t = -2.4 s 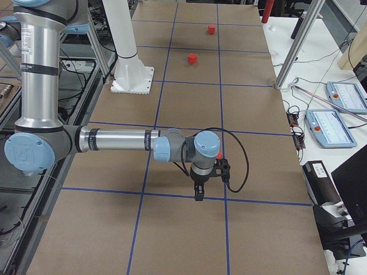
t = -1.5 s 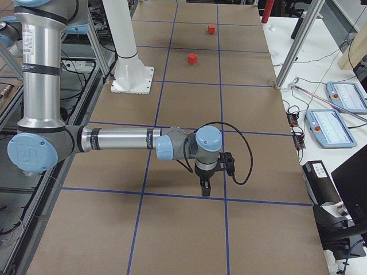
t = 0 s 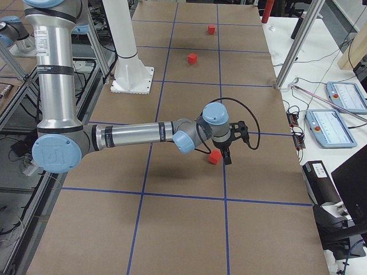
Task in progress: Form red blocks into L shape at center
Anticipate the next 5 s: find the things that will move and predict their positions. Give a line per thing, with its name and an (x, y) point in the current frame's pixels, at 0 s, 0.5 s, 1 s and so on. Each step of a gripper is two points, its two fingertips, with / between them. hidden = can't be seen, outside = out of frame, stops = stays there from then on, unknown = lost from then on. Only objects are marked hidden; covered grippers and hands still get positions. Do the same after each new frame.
red cube block: (214, 157) (214, 157) (214, 157) (214, 157) (214, 157) (214, 158) (215, 146) (216, 133) (215, 119) (206, 101) (197, 84)
robot's right gripper: (224, 145)/(228, 162) (223, 138)/(224, 153) (217, 144)/(224, 157) (209, 143)/(221, 154) (209, 147)/(223, 156) (208, 152)/(222, 160) (211, 154)/(220, 160) (215, 144)/(221, 151) (215, 113)/(217, 121) (207, 92)/(209, 99) (198, 79)/(197, 84)

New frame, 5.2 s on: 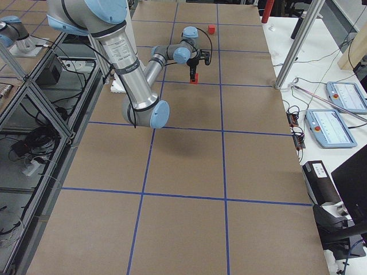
robot's left gripper: outside outside outside outside outside outside outside outside (217, 10)/(212, 14) (211, 30)/(206, 33) (203, 48)/(197, 51)
robot's right gripper: (194, 77)/(194, 82) (189, 75)/(188, 80) (188, 77)/(188, 82) (188, 77)/(187, 82) (187, 78)/(187, 82) (187, 78)/(186, 83) (187, 75)/(187, 82) (200, 69)/(200, 78) (219, 84)/(222, 95) (223, 118)/(230, 131) (212, 147)/(219, 163)

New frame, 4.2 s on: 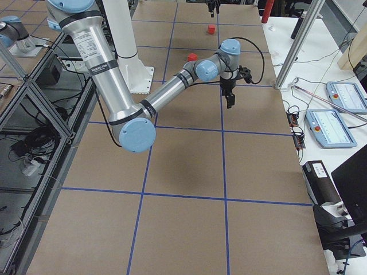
robot's left gripper: (215, 17)/(210, 21) (208, 38)/(203, 41) (200, 50)/(194, 54) (195, 53)/(189, 58) (193, 56)/(187, 61) (193, 56)/(187, 61) (193, 57)/(187, 62) (192, 59)/(188, 62) (192, 59)/(188, 62) (192, 59)/(189, 62) (196, 58)/(193, 61)
robot's right gripper: (223, 96)/(228, 108) (219, 133)/(227, 148) (210, 150)/(217, 166) stops

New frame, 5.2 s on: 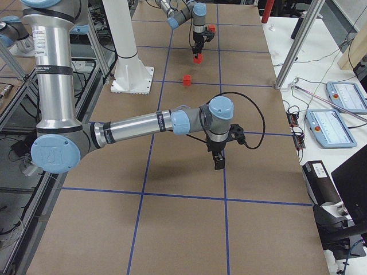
red cube block: (198, 58) (205, 68) (202, 75) (199, 79) (197, 80) stops
robot's left gripper: (198, 58)/(195, 61) (205, 66)/(203, 70) (203, 74)/(202, 79) (197, 77)/(197, 82) stops

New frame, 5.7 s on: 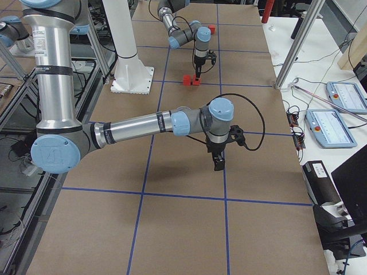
robot's left gripper: (196, 78)/(195, 83) (195, 78)/(195, 83) (196, 77)/(195, 83) (195, 71)/(195, 78) (197, 54)/(193, 59) (207, 34)/(199, 38) (212, 25)/(203, 26) (212, 25)/(203, 25) (213, 27)/(204, 27) (214, 28)/(204, 29) (213, 30)/(203, 31)

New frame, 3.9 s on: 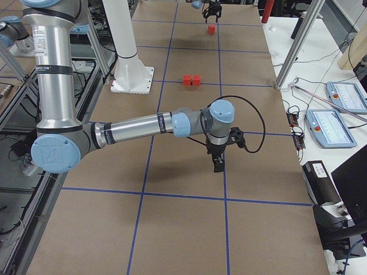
red cube block: (211, 29) (211, 29) (211, 29) (211, 29) (214, 28) (218, 27) (218, 30) (212, 42) (206, 55) (202, 66) (200, 70)
robot's left gripper: (213, 26)/(204, 27) (214, 27)/(205, 28) (213, 30)/(204, 30) (212, 30)/(204, 31) (212, 31)/(206, 31) (217, 29)/(211, 30) (220, 30)/(213, 31) (217, 42)/(210, 43) (210, 55)/(203, 55) (203, 67)/(196, 67) (201, 72)/(194, 71)

